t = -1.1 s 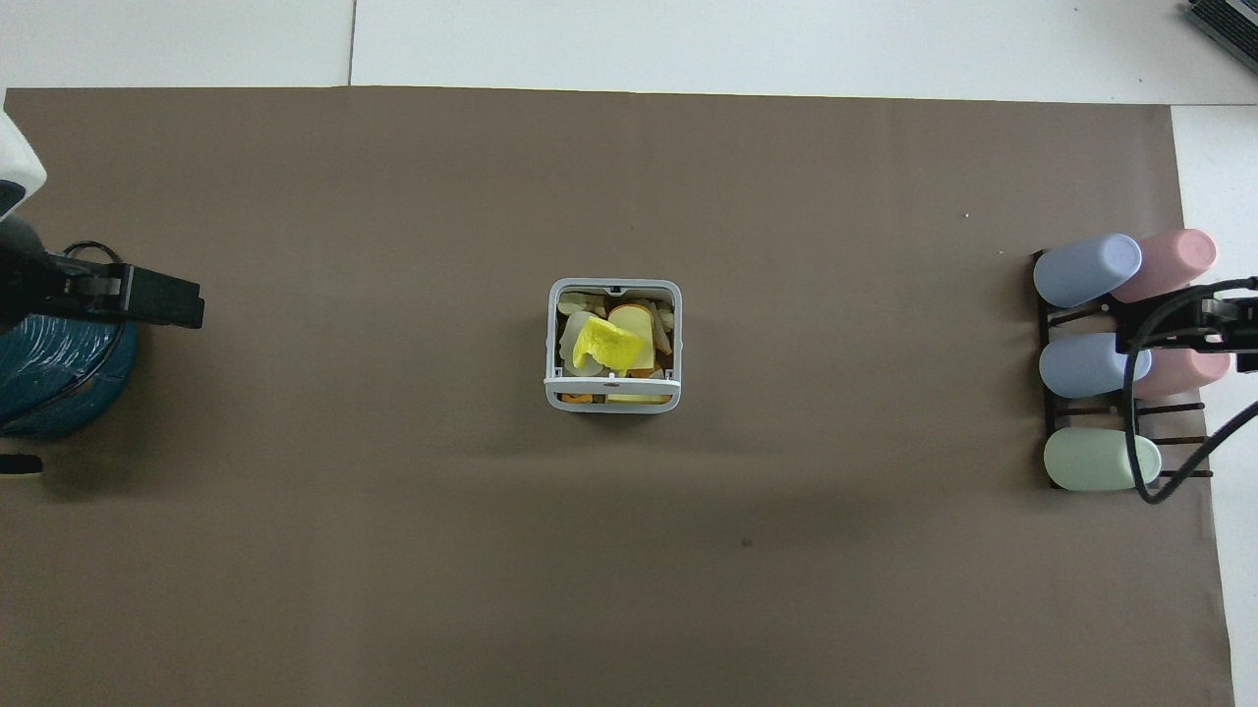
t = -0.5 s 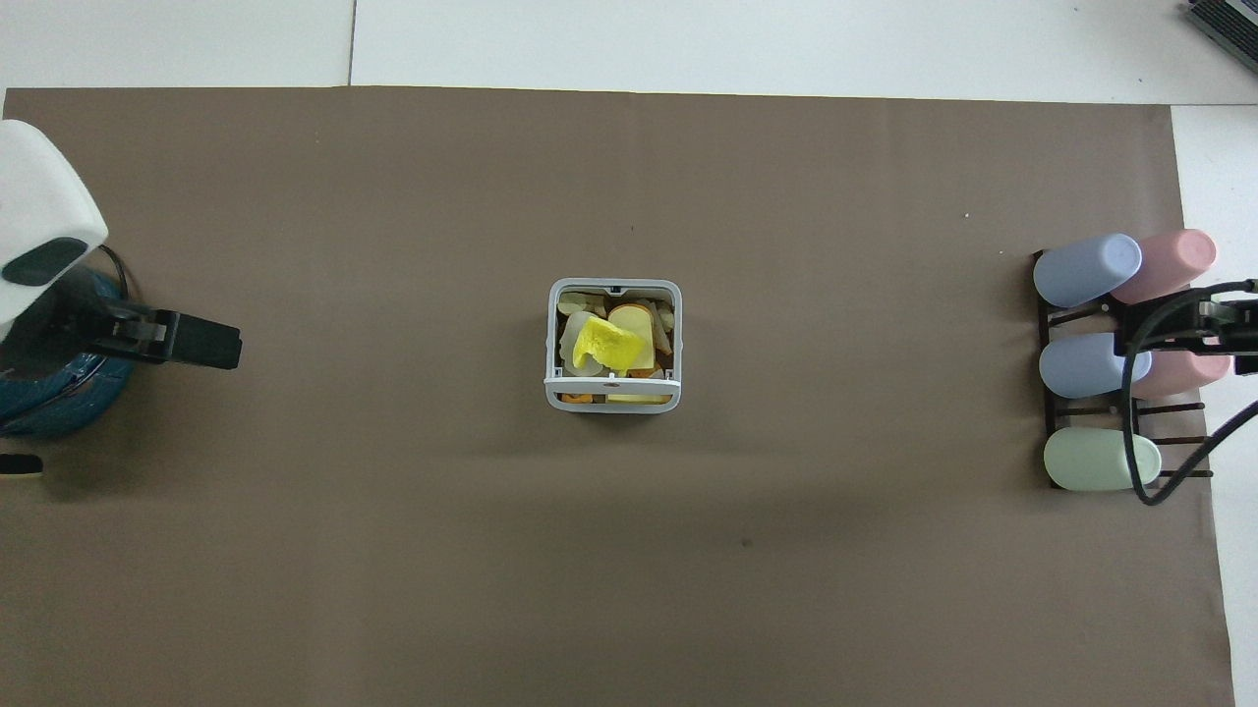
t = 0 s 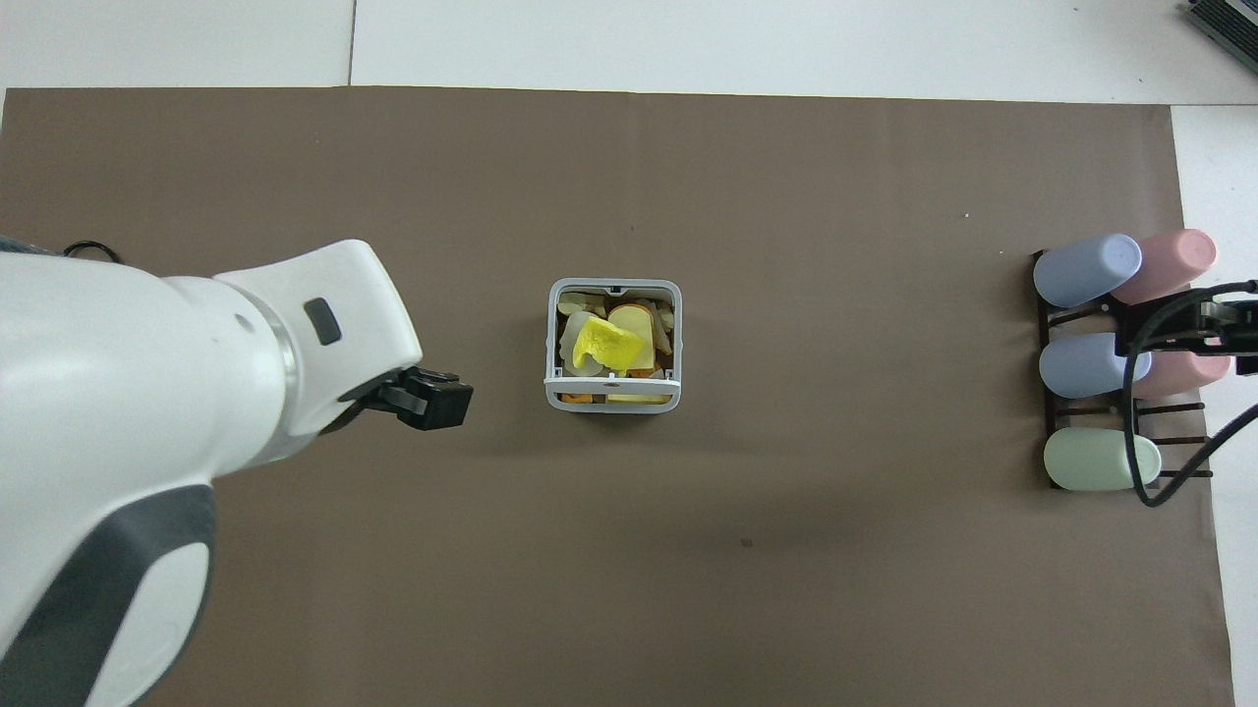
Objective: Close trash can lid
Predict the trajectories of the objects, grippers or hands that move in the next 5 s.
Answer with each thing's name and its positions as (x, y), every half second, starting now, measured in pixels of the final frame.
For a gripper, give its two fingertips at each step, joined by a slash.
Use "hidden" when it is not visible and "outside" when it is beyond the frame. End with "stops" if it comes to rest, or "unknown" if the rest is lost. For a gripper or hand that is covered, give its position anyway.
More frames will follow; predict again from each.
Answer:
white trash can lid: (613, 387) (613, 387) hidden (613, 361) (613, 351) stops
robot's left gripper: (442, 379)/(338, 342) (540, 411)/(489, 392) (609, 420)/(608, 420) (599, 330)/(598, 330) (606, 299)/(605, 299) (609, 294)/(608, 294) (558, 328)/(557, 328) (371, 333)/(323, 327) (210, 320)/(108, 309) (134, 304)/(19, 293) (133, 293)/(16, 282)

